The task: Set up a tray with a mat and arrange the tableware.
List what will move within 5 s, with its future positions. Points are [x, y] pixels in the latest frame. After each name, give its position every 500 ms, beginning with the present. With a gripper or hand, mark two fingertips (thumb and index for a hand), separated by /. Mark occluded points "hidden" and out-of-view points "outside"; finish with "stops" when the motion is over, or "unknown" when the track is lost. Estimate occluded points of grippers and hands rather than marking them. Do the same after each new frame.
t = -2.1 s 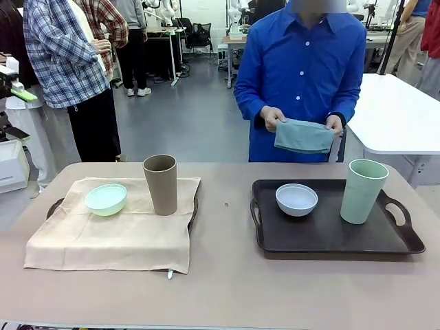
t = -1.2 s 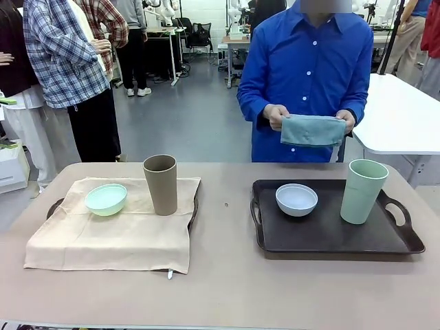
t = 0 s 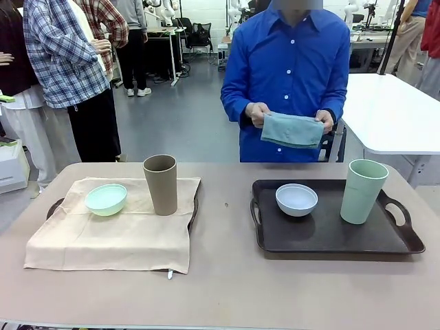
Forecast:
teal cloth mat: [292, 131] [290, 125] [294, 122] [294, 125] [282, 130] [283, 132] [290, 134] [295, 135] [297, 133] [299, 130] [288, 127]
hand on the left: [269, 113]/[267, 118] [267, 116]/[266, 121] [270, 120]/[269, 127] [280, 112]/[278, 122] [285, 97]/[283, 106] [284, 99]/[281, 106] [284, 101]/[281, 108] [279, 100]/[277, 106] [265, 98]/[262, 104] [249, 97]/[245, 102] [251, 88]/[247, 94]
hand on the right: [317, 120]/[321, 124] [314, 110]/[316, 116] [310, 99]/[313, 106] [300, 93]/[305, 100] [288, 96]/[292, 103] [285, 95]/[290, 103] [290, 99]/[294, 105] [306, 101]/[311, 105] [326, 101]/[333, 104] [348, 101]/[356, 102] [336, 113]/[341, 115]
robot's left gripper: [11, 103]/[15, 142] [11, 103]/[15, 142] [13, 99]/[16, 138] [72, 82]/[58, 115] [130, 94]/[106, 120] [133, 97]/[109, 123] [167, 97]/[139, 121] [203, 113]/[171, 131] [227, 117]/[193, 132] [224, 116]/[190, 131] [251, 130]/[215, 138]

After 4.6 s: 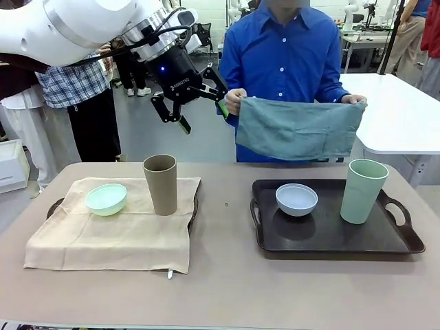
teal cloth mat: [300, 129] [285, 126] [271, 124] [270, 123] [277, 124] [278, 126] stops
hand on the left: [246, 96]/[242, 102] [252, 87]/[249, 92] [259, 77]/[256, 82] [272, 74]/[269, 79] [287, 79]/[284, 83] [287, 83]/[284, 88] stops
hand on the right: [353, 101]/[361, 102] [332, 115]/[336, 118] [311, 130]/[312, 134] [299, 110]/[296, 120] [292, 77]/[290, 92] [294, 81]/[293, 90] [295, 81]/[294, 91] [296, 82]/[294, 92] [297, 83]/[295, 93] [298, 88]/[295, 96] [299, 88]/[299, 96]
robot's left gripper: [225, 116]/[191, 131] [256, 134]/[220, 140] [275, 144]/[240, 148] [272, 142]/[237, 146] [278, 142]/[243, 144] [279, 166]/[246, 166] [283, 172]/[251, 169] [292, 181]/[261, 176] [292, 182]/[261, 177] [288, 189]/[257, 185] [288, 192]/[258, 190]
robot's right gripper: outside outside [409, 155]/[430, 176] [414, 154]/[435, 175] [399, 165]/[417, 185] [385, 173]/[402, 193] [371, 179]/[387, 199] [364, 182]/[380, 202] [357, 186]/[373, 205] [346, 186]/[362, 205] [343, 187]/[359, 205]

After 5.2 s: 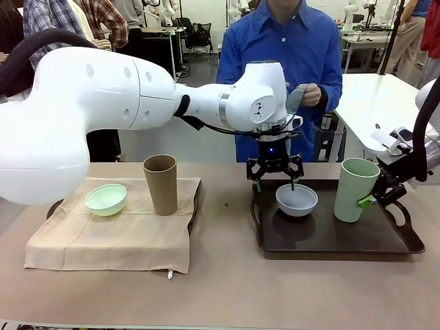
pale blue bowl: [296, 200] [296, 200] [296, 200] [298, 199] [301, 198] [298, 192] [317, 152] [318, 138] stops
tall green cup: [355, 190] [351, 190] [345, 190] [345, 190] [346, 190] [364, 171] [388, 128] [396, 117] stops
teal cloth mat: [283, 127] [284, 129] [281, 126] [280, 125] [280, 125] [280, 125] [283, 127] [290, 125] [304, 128] [327, 164] [334, 199]
hand on the left: [289, 85]/[283, 89] [282, 86]/[278, 91] [285, 78]/[292, 78] [284, 79]/[291, 80] [282, 82]/[285, 86] [280, 85]/[283, 89] [247, 82]/[253, 95] [240, 76]/[239, 85] [247, 91]/[244, 99] [260, 146]/[262, 157] [264, 203]/[266, 213]
hand on the right: [300, 87]/[301, 95] [305, 91]/[302, 98] [296, 92]/[295, 99] [295, 91]/[294, 98] [295, 89]/[294, 97] [296, 89]/[296, 96] [326, 89]/[333, 92] [356, 71]/[353, 80] [374, 82]/[371, 92] [412, 143]/[414, 156] [430, 196]/[435, 210]
robot's left gripper: [293, 190]/[262, 191] [293, 194]/[262, 194] [284, 204]/[279, 204] [287, 200]/[276, 200] [282, 198]/[281, 198] [279, 191]/[278, 191] [294, 152]/[293, 152] [292, 134]/[290, 134] [293, 140]/[291, 140] stops
robot's right gripper: [343, 187]/[359, 205] [338, 188]/[355, 206] [334, 200]/[336, 203] [332, 196]/[341, 206] [332, 195]/[343, 206] [349, 172]/[364, 189] [371, 128]/[390, 146] [376, 119]/[396, 137] stops

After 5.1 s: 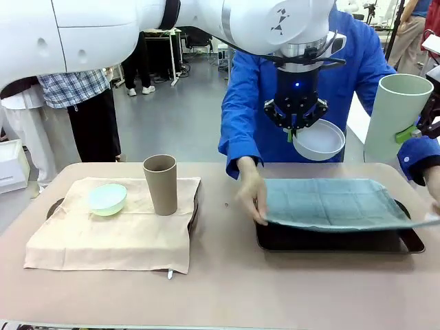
pale blue bowl: [318, 140] [318, 140] [318, 140] [318, 140] [318, 140] [317, 141] [308, 157] [297, 184] [298, 192] [297, 198] [297, 201]
tall green cup: [396, 118] [396, 118] [396, 118] [396, 118] [396, 118] [396, 120] [390, 140] [377, 168] [368, 179] [363, 188] [364, 188]
teal cloth mat: [334, 205] [339, 232] stops
hand on the left: [264, 214]/[265, 224] [269, 220]/[255, 246] [259, 189]/[251, 199] [252, 168]/[248, 172] [248, 155]/[247, 159] [264, 151]/[261, 155] [273, 148]/[270, 151] [264, 147]/[261, 151] [257, 147]/[255, 152] stops
hand on the right: [432, 206]/[438, 219] [422, 229]/[432, 236] [382, 192]/[394, 195] [361, 167]/[369, 170] [351, 151]/[355, 155] [334, 152]/[336, 158] [336, 159]/[339, 165] [329, 160]/[333, 166] [310, 160]/[314, 166] [307, 159]/[311, 166] [306, 159]/[310, 166]
robot's left gripper: [293, 139]/[291, 139] [293, 139]/[291, 139] [293, 139]/[291, 139] [293, 139]/[291, 139] [293, 139]/[291, 139] [293, 140]/[291, 140] [285, 162]/[283, 162] [276, 185]/[274, 185] [278, 193]/[276, 193] [278, 199]/[277, 199] [279, 202]/[275, 202]
robot's right gripper: [375, 121]/[395, 139] [375, 121]/[395, 139] [375, 121]/[395, 139] [375, 121]/[395, 139] [375, 121]/[395, 139] [375, 122]/[396, 141] [368, 147]/[389, 165] [359, 171]/[378, 187] [352, 182]/[371, 197] [348, 191]/[366, 205] [348, 191]/[366, 205]

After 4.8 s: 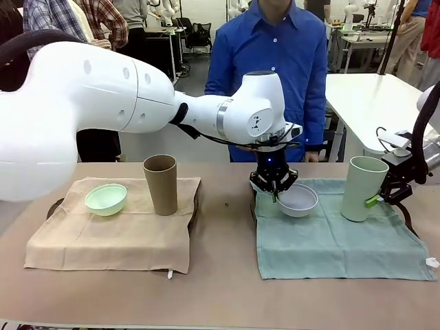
hand on the left: [256, 147]/[254, 152] [256, 147]/[254, 152] [254, 146]/[252, 151] [248, 143]/[245, 148] [252, 144]/[250, 149] [246, 152]/[242, 157] [236, 160]/[230, 165] [224, 161]/[220, 166] stops
robot's left gripper: [278, 201]/[277, 201] [290, 201]/[263, 201] [287, 196]/[261, 196] [283, 185]/[254, 184] [274, 163]/[240, 157] [263, 135]/[226, 125] [252, 104]/[213, 95] stops
robot's right gripper: [348, 191]/[366, 205] [349, 191]/[369, 206] [370, 196]/[392, 210] [399, 183]/[420, 196] [420, 146]/[420, 157] [419, 118]/[401, 132] [402, 108]/[379, 118] [400, 106]/[376, 115] stops

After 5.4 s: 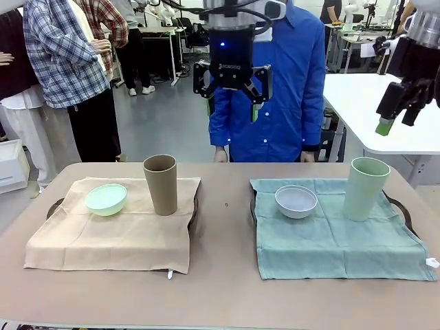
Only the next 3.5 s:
robot's left gripper: [252, 119]/[213, 113] [191, 115]/[156, 112] [104, 106]/[69, 109] [53, 101]/[24, 123] [50, 99]/[27, 128] [48, 96]/[27, 128] [3, 92]/outside outside
robot's right gripper: [405, 123]/[381, 132] [438, 131]/[407, 141] outside/[416, 140] outside/[424, 98] outside outside outside outside

